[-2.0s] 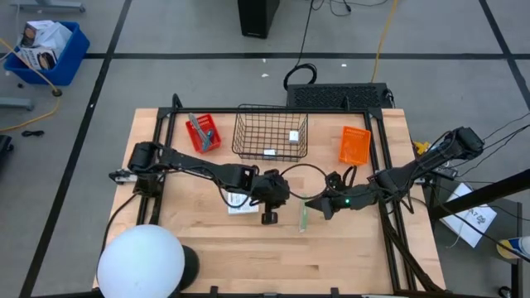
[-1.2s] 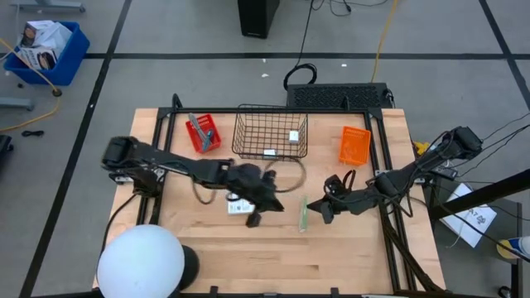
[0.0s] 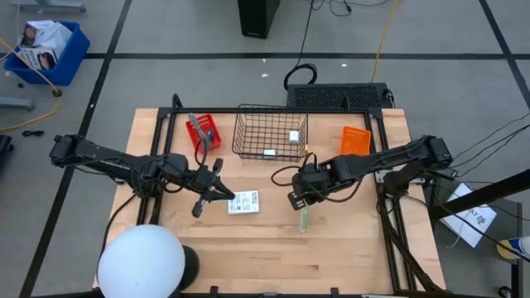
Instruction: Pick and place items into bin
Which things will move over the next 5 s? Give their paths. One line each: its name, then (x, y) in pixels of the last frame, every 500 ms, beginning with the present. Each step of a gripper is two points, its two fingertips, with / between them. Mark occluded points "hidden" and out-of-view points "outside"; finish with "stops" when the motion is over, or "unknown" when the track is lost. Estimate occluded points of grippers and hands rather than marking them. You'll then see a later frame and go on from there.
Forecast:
white box with green edge and orange stripe: (303, 214) (303, 214) (303, 214) (304, 214) (312, 213) (324, 197) (341, 165) (351, 149) (352, 144) (353, 139) (353, 139)
robot's right gripper: (305, 199)/(305, 199) (305, 201)/(305, 200) (300, 207)/(310, 203) (299, 212)/(310, 209) (306, 211)/(307, 211) (322, 194)/(324, 194) (347, 159)/(348, 160) (357, 140)/(359, 140) (357, 133)/(359, 134) stops

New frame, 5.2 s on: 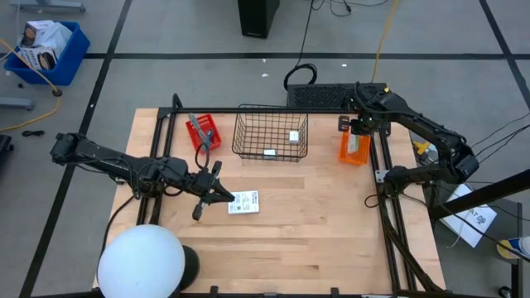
robot's right gripper: (355, 133)/(357, 133) (356, 141)/(360, 142) (353, 137)/(355, 137) (349, 135)/(349, 135) (355, 141)/(355, 141) (350, 131)/(350, 131) (349, 141)/(349, 141) (338, 140)/(338, 140) (312, 151)/(312, 151) (294, 188)/(294, 188) (285, 211)/(285, 211)

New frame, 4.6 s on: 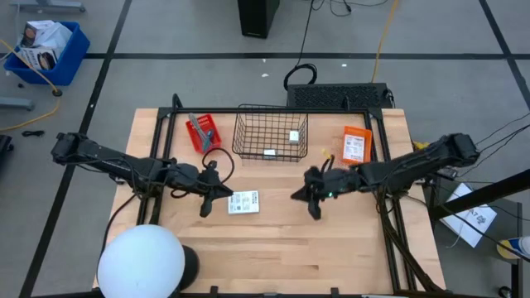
white box with adapter picture: (243, 202) (243, 202) (243, 202) (243, 202) (244, 203) (245, 207) (247, 212) (251, 215) (250, 213) (243, 210) (242, 209)
robot's left gripper: (234, 193)/(234, 195) (233, 195)/(233, 195) (236, 190)/(236, 191) (235, 186)/(235, 187) (236, 190)/(236, 190) (237, 200)/(237, 200) (237, 211)/(237, 212) (241, 219)/(241, 219) (251, 216)/(251, 216) (245, 208)/(245, 208) (241, 201)/(241, 201)
robot's right gripper: (291, 196)/(291, 196) (284, 213)/(284, 213) (269, 219)/(269, 219) (254, 220)/(254, 220) (255, 216)/(255, 216) (256, 215)/(256, 215) (260, 214)/(260, 214) (261, 213)/(261, 213) (260, 216)/(260, 216) (259, 216)/(259, 216) (251, 216)/(251, 216)

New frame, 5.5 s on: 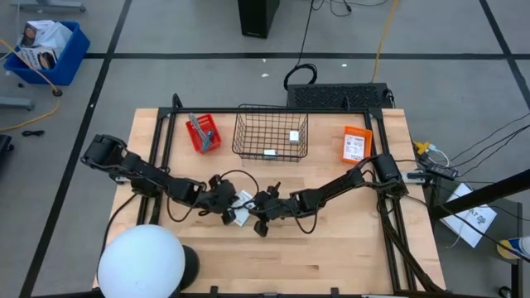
white box with adapter picture: (242, 208) (242, 208) (243, 208) (244, 209) (249, 213) (253, 214) (255, 214) (255, 216) (251, 215) (255, 214) (274, 208)
robot's left gripper: (240, 199)/(240, 199) (231, 195)/(231, 195) (234, 201)/(234, 201) (233, 201)/(233, 202) (241, 208)/(241, 208) (244, 214)/(244, 215) (248, 219)/(248, 219) (248, 212)/(248, 212) (247, 212)/(248, 212) (251, 213)/(251, 213) (252, 212)/(252, 212)
robot's right gripper: (249, 212)/(249, 212) (254, 214)/(254, 214) (256, 214)/(256, 214) (256, 214)/(256, 214) (259, 217)/(259, 217) (265, 216)/(265, 216) (267, 209)/(267, 209) (265, 217)/(265, 217) (259, 214)/(259, 214) (255, 206)/(255, 206) (268, 203)/(268, 203)

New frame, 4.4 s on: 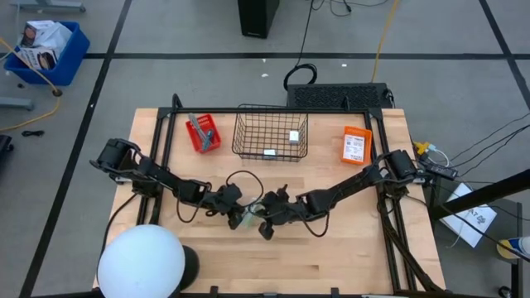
white box with adapter picture: (252, 215) (270, 209) (275, 205) (278, 206) (277, 209) (275, 211) (273, 212) (272, 213) (274, 212) (275, 212) (283, 214)
robot's left gripper: (247, 212)/(247, 212) (252, 212)/(253, 212) (255, 209)/(255, 209) (270, 218)/(270, 218) (268, 219)/(268, 219) (264, 221)/(264, 221) (264, 223)/(264, 224) (266, 223)/(266, 224) (267, 223)/(267, 223) (273, 219)/(273, 220) (274, 220)/(274, 220)
robot's right gripper: (257, 209)/(257, 209) (264, 205)/(264, 205) (277, 192)/(277, 192) (294, 196)/(294, 196) (289, 210)/(289, 210) (286, 213)/(286, 213) (283, 215)/(283, 215) stops

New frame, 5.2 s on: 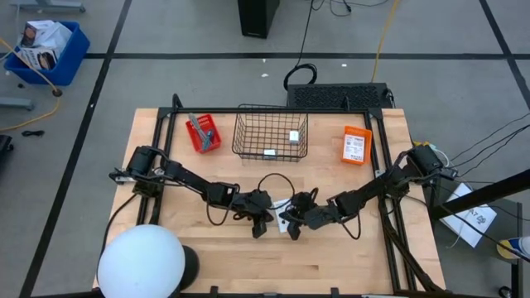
white box with adapter picture: (286, 215) (287, 215) (287, 215) (287, 215) (291, 217) (303, 220) (311, 223) (310, 224) (309, 225) stops
robot's left gripper: (273, 219)/(273, 221) (267, 220)/(267, 221) (271, 214)/(271, 214) (275, 214)/(275, 214) (277, 214)/(277, 214) (290, 220)/(290, 221) (297, 232)/(297, 232) (286, 224)/(286, 224) (282, 218)/(283, 219) stops
robot's right gripper: (279, 215)/(279, 215) (275, 216)/(277, 213) (278, 222)/(280, 218) (300, 214)/(302, 211) (299, 213)/(302, 209) (300, 214)/(302, 210) (304, 216)/(307, 213) (298, 220)/(301, 217) (295, 222)/(299, 219) (301, 221)/(303, 219) (303, 218)/(303, 218)

